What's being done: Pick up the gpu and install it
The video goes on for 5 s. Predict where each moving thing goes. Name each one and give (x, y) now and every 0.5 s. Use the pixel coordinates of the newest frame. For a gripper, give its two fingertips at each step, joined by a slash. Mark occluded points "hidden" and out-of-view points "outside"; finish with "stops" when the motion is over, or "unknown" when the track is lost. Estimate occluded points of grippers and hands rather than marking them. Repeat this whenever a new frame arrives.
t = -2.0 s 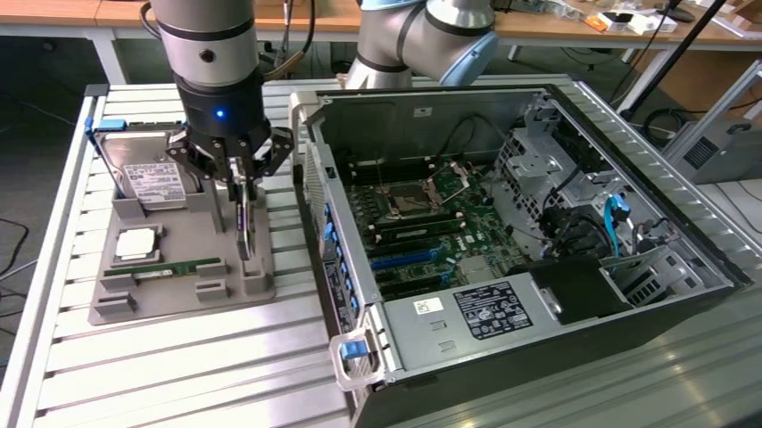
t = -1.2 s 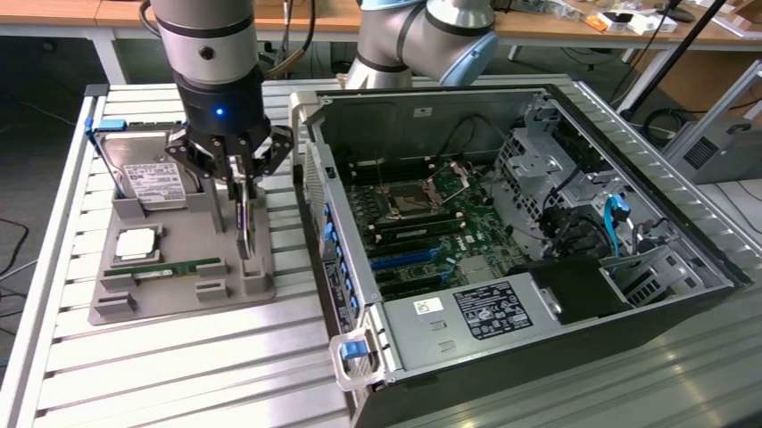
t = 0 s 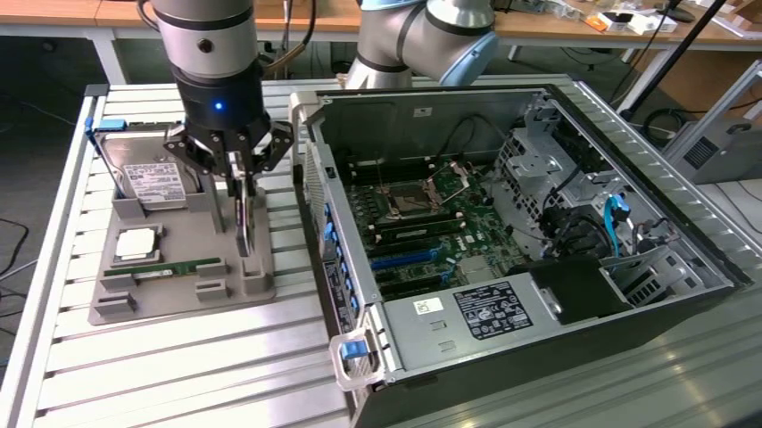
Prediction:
graphics card: (243, 206) (243, 204) (243, 203) (243, 202) (242, 199) (242, 196) (242, 194) stops
black two-finger gripper: (232, 196)/(251, 195) (232, 195)/(251, 194) (232, 194)/(251, 193) (231, 193)/(251, 191) (231, 190)/(251, 189) (230, 187)/(250, 186) (230, 185)/(250, 184) stops

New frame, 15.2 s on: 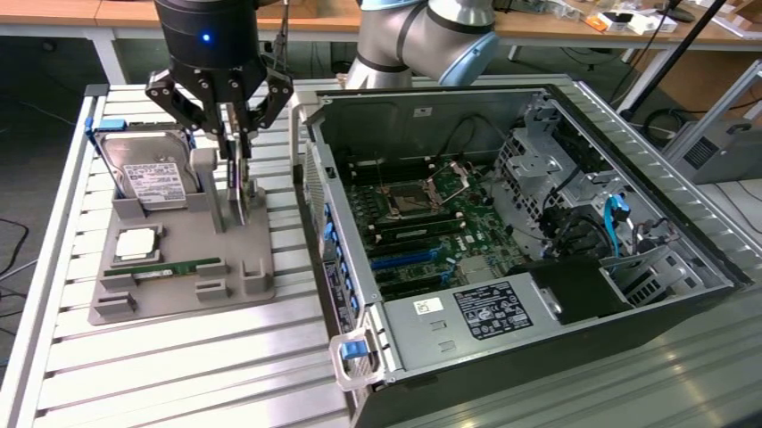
graphics card: (238, 168) (238, 164) (237, 161) (237, 160) (237, 159) (237, 158) stops

